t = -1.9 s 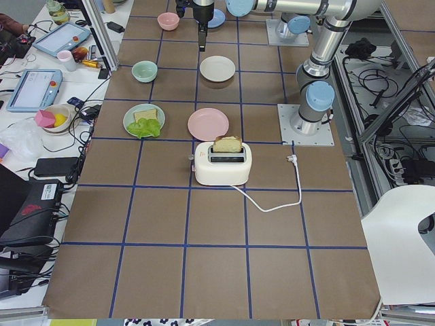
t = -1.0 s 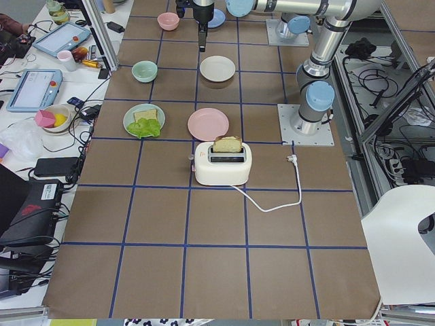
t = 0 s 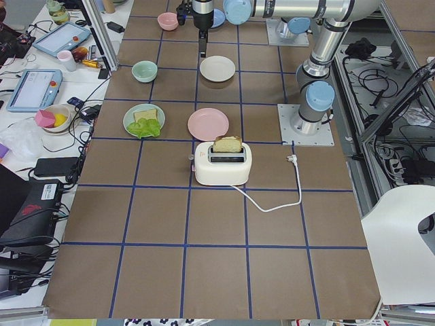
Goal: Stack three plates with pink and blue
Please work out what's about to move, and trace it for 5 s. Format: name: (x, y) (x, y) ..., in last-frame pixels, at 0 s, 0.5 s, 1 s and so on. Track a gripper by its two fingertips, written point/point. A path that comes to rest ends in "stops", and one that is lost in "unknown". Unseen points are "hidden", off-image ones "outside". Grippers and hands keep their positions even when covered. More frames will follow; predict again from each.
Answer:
pink plate: (208, 124) (208, 124) (208, 124) (208, 124) (208, 124) (208, 124) (208, 124) (208, 125) (206, 126) (202, 122) (199, 113)
robot's left gripper: (203, 57)/(205, 43) (205, 75)/(206, 61) (208, 90)/(209, 77) (208, 101)/(209, 89) (206, 106)/(207, 96) (204, 110)/(205, 103) (205, 113)/(205, 106) (205, 115)/(206, 110) (205, 114)/(205, 112) (204, 111)/(204, 111) (202, 104)/(203, 104)
robot's right gripper: outside outside outside outside outside outside outside outside (202, 3)/outside (207, 11)/(203, 6) (208, 13)/(206, 10)

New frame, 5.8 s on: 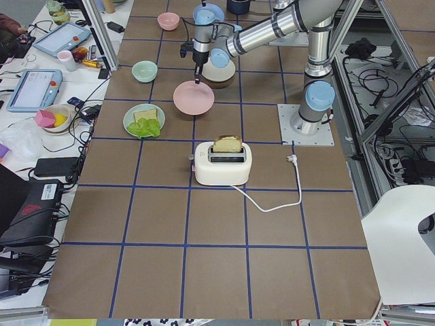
pink plate: (194, 98) (197, 85) (200, 72) (204, 62) (212, 62) (214, 64) (215, 65) (216, 66) stops
robot's left gripper: (197, 83)/(197, 83) (194, 64)/(194, 64) (198, 54)/(198, 53) (204, 50)/(204, 50) (210, 51)/(210, 51) (213, 54)/(212, 54) (212, 54)/(212, 54) (213, 56)/(213, 55) (214, 56)/(214, 55) (216, 56)/(214, 53) (212, 44)/(211, 37)

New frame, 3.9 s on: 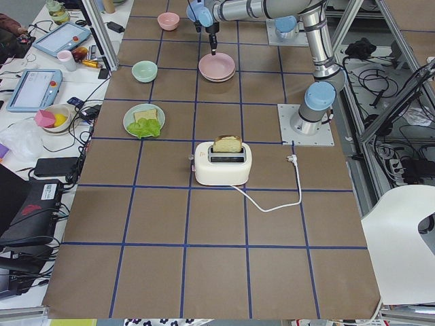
blue plate: (203, 12) (203, 14) (203, 16) (204, 24) (207, 40) (210, 53) (213, 59) (216, 65) stops
robot's left gripper: (214, 56)/(214, 55) (215, 56)/(215, 55) (213, 48)/(212, 41) (207, 38)/(207, 31) (195, 37)/(197, 29) (188, 39)/(190, 29) (187, 41)/(189, 28) (188, 42)/(190, 27) (193, 44)/(196, 30) (200, 50)/(202, 36) (201, 51)/(203, 37)
robot's right gripper: (201, 3)/(200, 3) (201, 3)/(200, 3) (200, 5)/(200, 4) (201, 8)/(200, 7) (203, 23)/(203, 23) (208, 44)/(208, 44) (212, 53)/(212, 52) (215, 56)/(214, 53) (210, 47)/(207, 39) (199, 19)/(197, 10) outside

